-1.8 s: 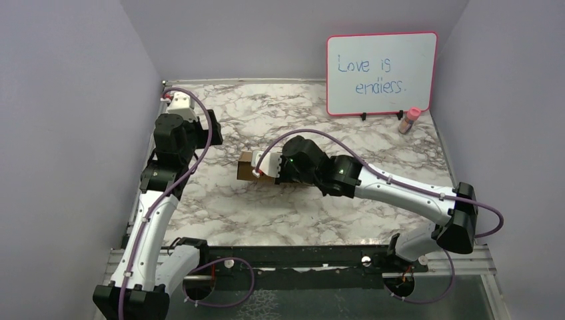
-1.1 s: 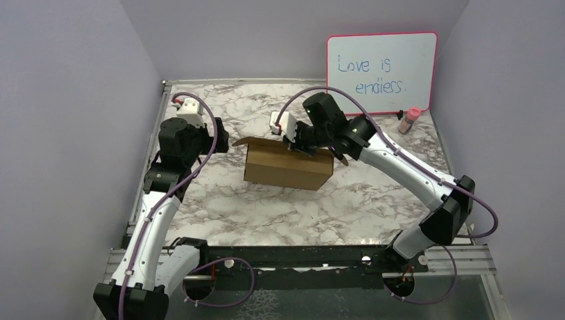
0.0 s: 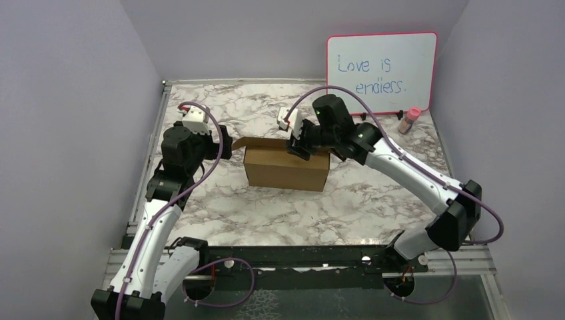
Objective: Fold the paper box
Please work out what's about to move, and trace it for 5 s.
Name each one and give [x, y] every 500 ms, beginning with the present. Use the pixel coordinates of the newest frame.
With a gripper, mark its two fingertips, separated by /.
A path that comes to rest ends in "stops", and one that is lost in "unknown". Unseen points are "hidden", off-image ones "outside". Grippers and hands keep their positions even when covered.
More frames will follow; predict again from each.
robot's left gripper: [204, 134]/[231, 138] [208, 133]/[235, 139] [221, 137]/[244, 145] [230, 134]/[246, 141] [237, 142]/[243, 145] [240, 142]/[240, 143] [248, 150]/[248, 150] [254, 149]/[254, 149] stops
robot's right gripper: [288, 151]/[292, 136] [306, 136]/[319, 123] [325, 142]/[341, 131] [332, 152]/[343, 144] [333, 153]/[338, 149] [332, 153]/[334, 152] [335, 149]/[336, 149] stops

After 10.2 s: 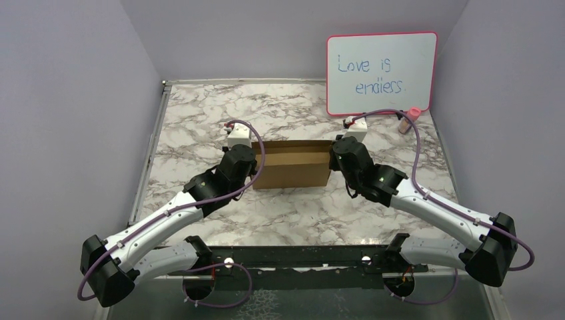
robot's left gripper: [249, 155]/[249, 155] [248, 157]/[248, 157] [249, 159]/[249, 159] [241, 165]/[257, 164] [236, 160]/[258, 160] [229, 144]/[248, 141] [244, 140]/[251, 138] [249, 150]/[254, 149] [242, 165]/[251, 163] [234, 165]/[248, 155] [247, 176]/[256, 164]
robot's right gripper: [331, 151]/[332, 151] [330, 150]/[331, 150] [330, 151]/[330, 151] [319, 155]/[336, 155] [323, 152]/[343, 152] [332, 142]/[350, 144] [328, 140]/[344, 142] [326, 147]/[340, 149] [325, 150]/[341, 152] [322, 145]/[341, 145] [320, 148]/[338, 148]

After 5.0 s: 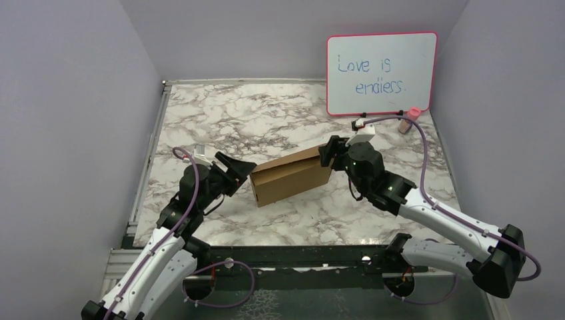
brown cardboard box: [291, 174] [293, 171] [293, 166] [292, 165] stops
robot's left gripper: [246, 175]/[255, 164] [253, 174]/[258, 166] [252, 151]/[259, 145] [235, 138]/[248, 129] [243, 158]/[255, 151] [250, 161]/[258, 155] [251, 158]/[257, 155] [248, 162]/[256, 158] [248, 164]/[253, 160] stops
robot's right gripper: [321, 147]/[339, 147] [318, 147]/[335, 148] [320, 145]/[338, 147] [326, 134]/[346, 135] [331, 136]/[345, 138] [329, 144]/[336, 148] [329, 146]/[333, 148] stops

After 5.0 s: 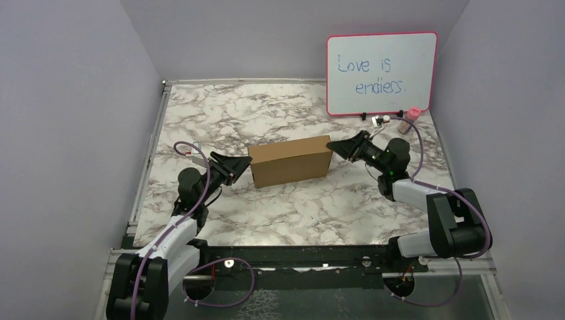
robot's left gripper: [248, 163]/[250, 158] [246, 160]/[249, 156] [246, 158]/[248, 155] [243, 151]/[245, 149] [234, 147]/[236, 144] [234, 144]/[240, 139] [242, 152]/[249, 147] [226, 136]/[246, 136] [249, 138]/[270, 152] [273, 144]/[288, 168] [281, 142]/[290, 167]
robot's right gripper: [328, 147]/[331, 148] [328, 150]/[331, 150] [329, 148]/[331, 148] [328, 148]/[332, 150] [329, 146]/[333, 149] [331, 143]/[335, 146] [331, 145]/[334, 147] [333, 142]/[343, 142] [341, 144]/[355, 138] [350, 146]/[368, 140] [351, 148]/[369, 141]

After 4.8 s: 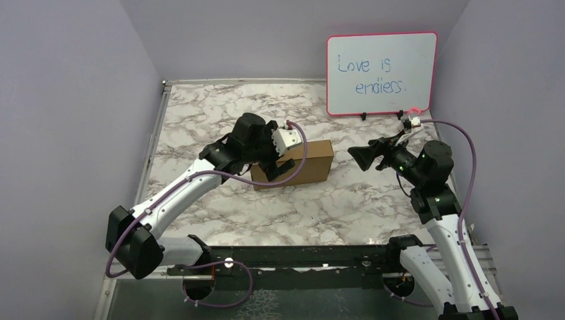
brown cardboard box: [290, 164] [290, 164] [294, 156] [293, 152] [294, 156] [296, 163] stops
robot's left gripper: [277, 144]/[288, 169] [285, 145]/[293, 167] [285, 146]/[291, 164] [288, 140]/[292, 156] [294, 148]/[297, 168] [313, 171]/[314, 196] [314, 155]/[323, 180] [250, 114]/[274, 119] [198, 116]/[223, 109] [173, 137]/[204, 134] [176, 140]/[207, 137]
robot's right gripper: [351, 147]/[369, 141] [351, 148]/[370, 141] [352, 148]/[371, 141] [360, 151]/[381, 143] [366, 151]/[388, 145] [368, 152]/[392, 146] [372, 151]/[397, 147] [383, 153]/[410, 151] [388, 153]/[415, 154] stops

